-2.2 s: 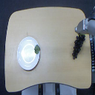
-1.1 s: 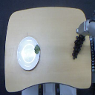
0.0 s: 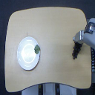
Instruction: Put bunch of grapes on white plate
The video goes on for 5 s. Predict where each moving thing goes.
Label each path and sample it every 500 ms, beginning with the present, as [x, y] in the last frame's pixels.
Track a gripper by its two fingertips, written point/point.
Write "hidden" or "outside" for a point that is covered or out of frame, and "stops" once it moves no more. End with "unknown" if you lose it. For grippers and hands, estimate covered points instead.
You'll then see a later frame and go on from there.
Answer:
bunch of dark grapes: [78, 45] [78, 46] [78, 46] [78, 46] [78, 46] [78, 46] [78, 45] [77, 42] [75, 39] [65, 41] [53, 44]
grey robot gripper: [74, 41]/[85, 43] [74, 42]/[85, 44] [73, 43]/[84, 45] [72, 43]/[83, 45] [73, 44]/[82, 46] [75, 44]/[81, 46] [75, 43]/[79, 44] [74, 41]/[78, 41] [73, 38]/[77, 39] [63, 40]/[67, 41] [52, 43]/[55, 44]

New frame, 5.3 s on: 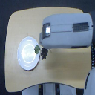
bunch of dark grapes: [46, 46] [34, 49] [28, 50] [27, 52] [26, 54] [26, 55] [28, 56] stops
grey robot gripper: [44, 45]/[48, 45] [32, 48]/[36, 49] [26, 49]/[30, 49] [25, 51]/[29, 51] [24, 53]/[28, 53] [23, 54]/[28, 54] [22, 54]/[30, 55] [20, 54]/[31, 55] [17, 53]/[29, 53] [14, 47]/[26, 48] [15, 39]/[28, 40]

